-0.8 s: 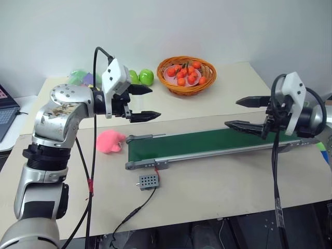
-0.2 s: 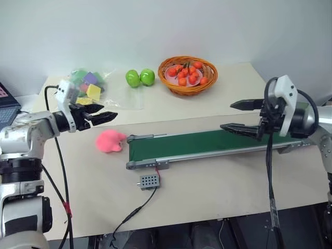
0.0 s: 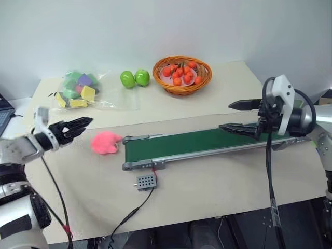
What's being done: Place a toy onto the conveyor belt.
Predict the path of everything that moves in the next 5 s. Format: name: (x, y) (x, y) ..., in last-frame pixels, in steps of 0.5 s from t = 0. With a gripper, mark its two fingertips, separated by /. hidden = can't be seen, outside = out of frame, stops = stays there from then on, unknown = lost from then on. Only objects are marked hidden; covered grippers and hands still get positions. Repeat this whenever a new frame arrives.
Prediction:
pink plush toy: (109, 142) (109, 142) (111, 141) (112, 140) (108, 130) (111, 102) (131, 101) (145, 132) (152, 139) (153, 143) (164, 144)
left gripper: (93, 119)/(86, 128) (68, 146)/(68, 161) (87, 140)/(87, 155) (106, 134)/(105, 149) (107, 128)/(105, 137) (109, 105)/(109, 110) (127, 101)/(128, 107) (144, 129)/(141, 135) (152, 135)/(148, 143) (151, 134)/(148, 150) (133, 124)/(132, 144)
right gripper: (228, 106)/(218, 126) (225, 108)/(217, 128) (231, 109)/(223, 129) (238, 109)/(229, 129) (240, 108)/(230, 129) (236, 109)/(226, 129) (231, 113)/(222, 132) (231, 115)/(222, 135) (237, 116)/(227, 136) (240, 116)/(229, 135) (235, 116)/(225, 135)

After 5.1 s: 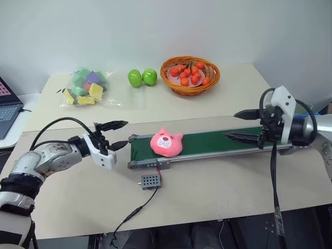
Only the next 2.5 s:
pink plush toy: (167, 144) (190, 140) (222, 136) (248, 132) (276, 129) (300, 126)
left gripper: (128, 122)/(128, 142) (140, 129)/(147, 149) (143, 120)/(149, 141) (143, 97)/(151, 119) (140, 88)/(149, 110) (142, 85)/(151, 107)
right gripper: (233, 116)/(224, 135) (233, 111)/(224, 131) (231, 105)/(222, 125) (231, 95)/(220, 116) (232, 92)/(222, 113) (231, 92)/(222, 113)

